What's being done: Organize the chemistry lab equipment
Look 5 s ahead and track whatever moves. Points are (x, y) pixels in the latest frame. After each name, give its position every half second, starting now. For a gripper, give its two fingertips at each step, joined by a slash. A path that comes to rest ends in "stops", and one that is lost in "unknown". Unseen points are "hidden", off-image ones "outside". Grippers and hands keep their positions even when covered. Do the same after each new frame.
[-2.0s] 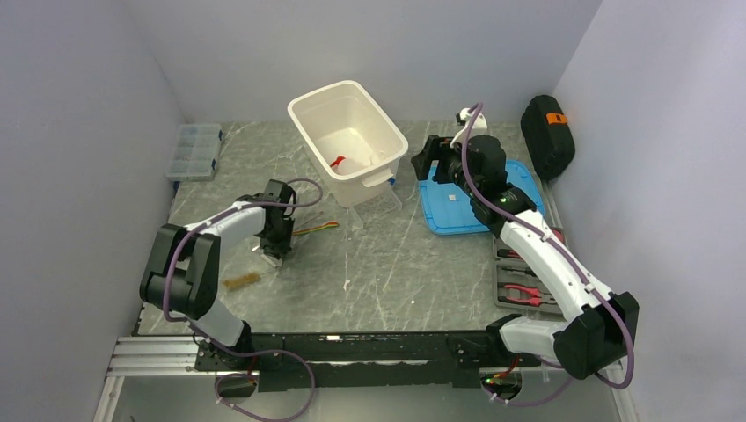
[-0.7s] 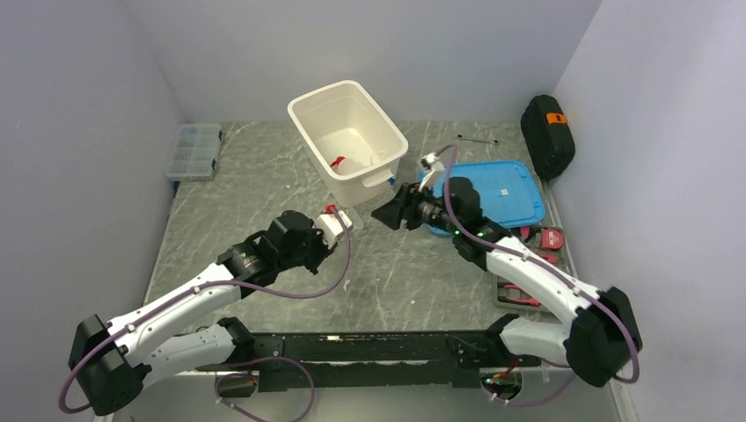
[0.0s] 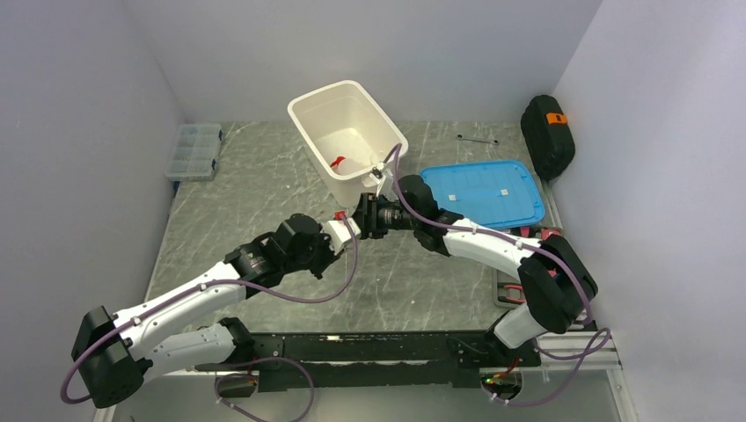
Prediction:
white clay triangle: (354, 225) (355, 225) (354, 224) (360, 199) (363, 158) (345, 141) (339, 152) (343, 163) stops
robot's left gripper: (339, 255)/(339, 255) (338, 254)/(338, 254) (337, 251)/(338, 251) (321, 228)/(343, 258) (265, 208)/(297, 221) (246, 213)/(281, 218) (246, 213)/(281, 218) (247, 212)/(282, 218) (247, 213)/(282, 218) (246, 215)/(279, 218) (255, 241)/(285, 240)
robot's right gripper: (337, 233)/(345, 233) (334, 237)/(341, 236) (333, 240)/(335, 239) (345, 226)/(347, 226) (368, 159)/(371, 158) (340, 131)/(342, 130) (337, 149)/(339, 148) (339, 158)/(343, 158) (338, 158)/(348, 156) (342, 144)/(359, 139) (382, 152)/(404, 144)

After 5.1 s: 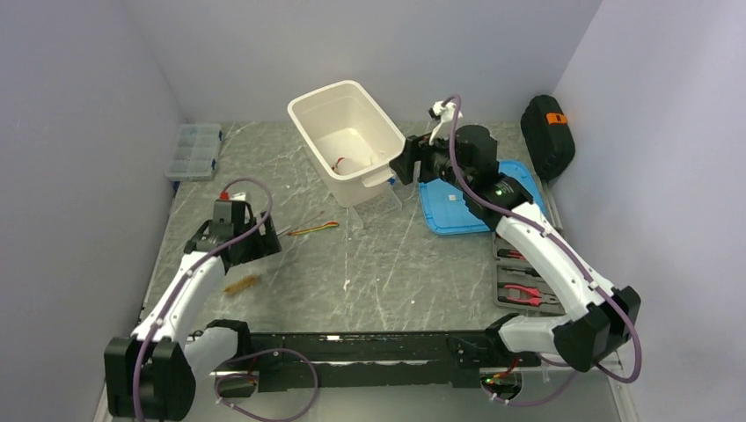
brown test tube brush: (254, 277) (254, 277) (254, 277) (254, 277) (254, 277) hidden hidden (282, 196) (288, 183) stops
robot's left gripper: (250, 256)/(279, 247) (240, 290)/(260, 264) (237, 293)/(251, 268) (236, 289)/(248, 266) (236, 285)/(245, 271) (239, 279)/(242, 275) (243, 242)/(243, 241) (282, 198)/(282, 198) (292, 188)/(292, 188) stops
robot's right gripper: (391, 161)/(414, 153) (396, 161)/(420, 153) (399, 161)/(422, 152) (399, 163)/(423, 154) (400, 164)/(424, 155) (401, 164)/(425, 155) (387, 172)/(409, 162) (332, 202)/(348, 191) (310, 212)/(322, 204) (301, 216)/(310, 210) (311, 210)/(323, 203)

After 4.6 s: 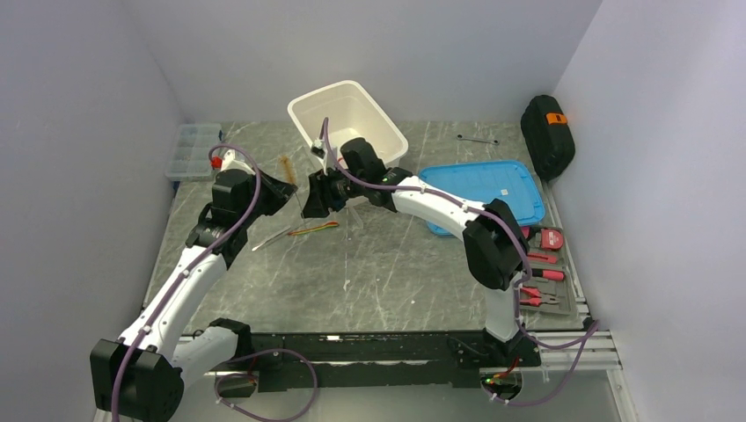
brown test tube brush: (291, 182) (291, 182) (291, 182) (291, 182) (310, 162) (333, 133) (337, 128) (331, 147) hidden hidden hidden
robot's left gripper: (294, 186)/(294, 186) (294, 186)/(294, 186) (294, 186)/(294, 186) (294, 186)/(294, 186) (282, 192)/(306, 179) (247, 179)/(282, 180) (241, 194)/(278, 197) (242, 194)/(279, 197) (245, 195)/(281, 198) (247, 195)/(283, 199) (251, 211)/(284, 214)
robot's right gripper: (302, 216)/(310, 209) (310, 208)/(323, 201) (295, 210)/(304, 207) (295, 210)/(296, 210) (302, 202)/(302, 202) (343, 158)/(343, 158) (340, 148)/(340, 148) (337, 169)/(337, 169) (336, 176)/(338, 176) (333, 174)/(343, 171) (348, 145)/(364, 138)

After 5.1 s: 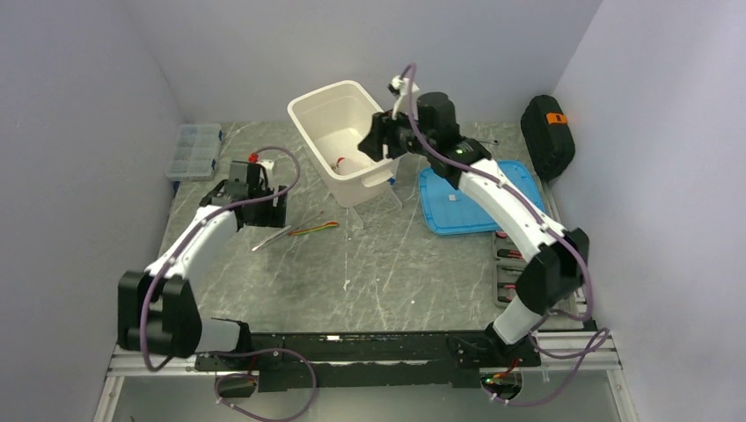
metal tweezers: (272, 239) (272, 239) (272, 239) (272, 239) (272, 239) (273, 238) (273, 235) (272, 217) (299, 189) (311, 195) (316, 197)
robot's left gripper: (254, 218)/(282, 221) (249, 241)/(267, 242) (248, 242)/(262, 243) (249, 242)/(260, 243) (252, 243)/(263, 244) (256, 243)/(262, 244) (259, 243)/(259, 243) (259, 226)/(259, 226) (291, 205)/(291, 205) (309, 208)/(309, 208) (312, 210)/(312, 210)
robot's right gripper: (359, 146)/(376, 139) (395, 159)/(412, 153) (396, 156)/(413, 151) (396, 156)/(413, 151) (396, 158)/(412, 153) (395, 160)/(411, 156) (395, 160)/(412, 156) (399, 162)/(415, 159) (359, 171)/(376, 168) (310, 183)/(328, 178) (315, 177)/(327, 175)

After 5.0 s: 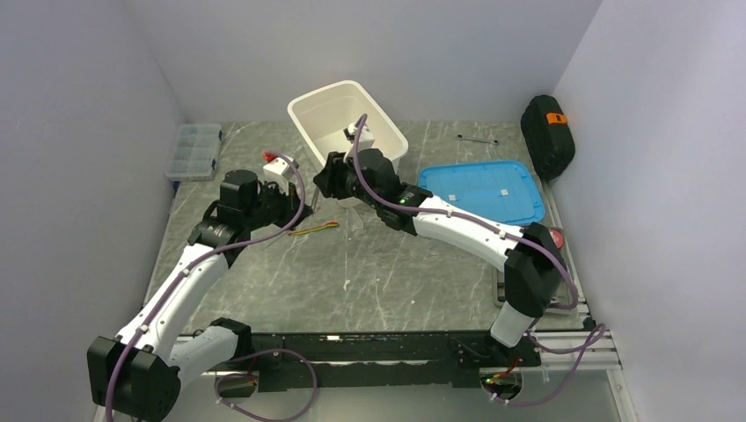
metal tweezers: (316, 197) (318, 198) (328, 188) (343, 168) (358, 158) stops
robot's left gripper: (312, 210)/(312, 210) (313, 213)/(313, 213) (296, 201)/(322, 216) (272, 195)/(304, 206) (270, 196)/(302, 206) (271, 200)/(304, 209) (272, 202)/(304, 211) (274, 208)/(305, 216) (298, 216)/(320, 226) (327, 220)/(340, 231) (333, 214)/(344, 222)
robot's right gripper: (315, 178)/(327, 176) (316, 175)/(316, 175) (325, 164)/(325, 164) (340, 118)/(340, 118) (348, 137)/(349, 137) (357, 147)/(359, 146) (353, 153)/(364, 145) (346, 138)/(365, 125) (370, 146)/(393, 129) (392, 158)/(418, 139) (394, 157)/(421, 139)

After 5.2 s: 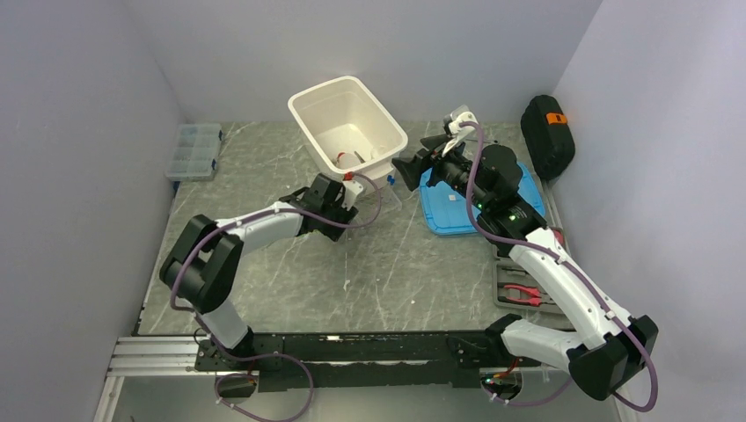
multicolored plastic spatulas: hidden hidden hidden hidden hidden hidden (313, 229) (318, 232) (324, 228) (329, 233) (331, 242)
robot's left gripper: (328, 220)/(341, 231) (319, 218)/(339, 229) (315, 229)/(333, 238) (321, 226)/(335, 232) (324, 221)/(337, 226) (319, 216)/(332, 222) (326, 218)/(333, 221) (327, 226)/(327, 226) (323, 223)/(323, 223) (346, 225)/(346, 225) (352, 232)/(352, 232)
robot's right gripper: (394, 158)/(420, 139) (394, 158)/(421, 140) (396, 159)/(423, 141) (397, 159)/(424, 140) (397, 159)/(424, 141) (397, 159)/(424, 141) (396, 160)/(423, 142) (396, 160)/(423, 142) (394, 168)/(419, 152) (348, 223)/(360, 208) (352, 233)/(360, 223)

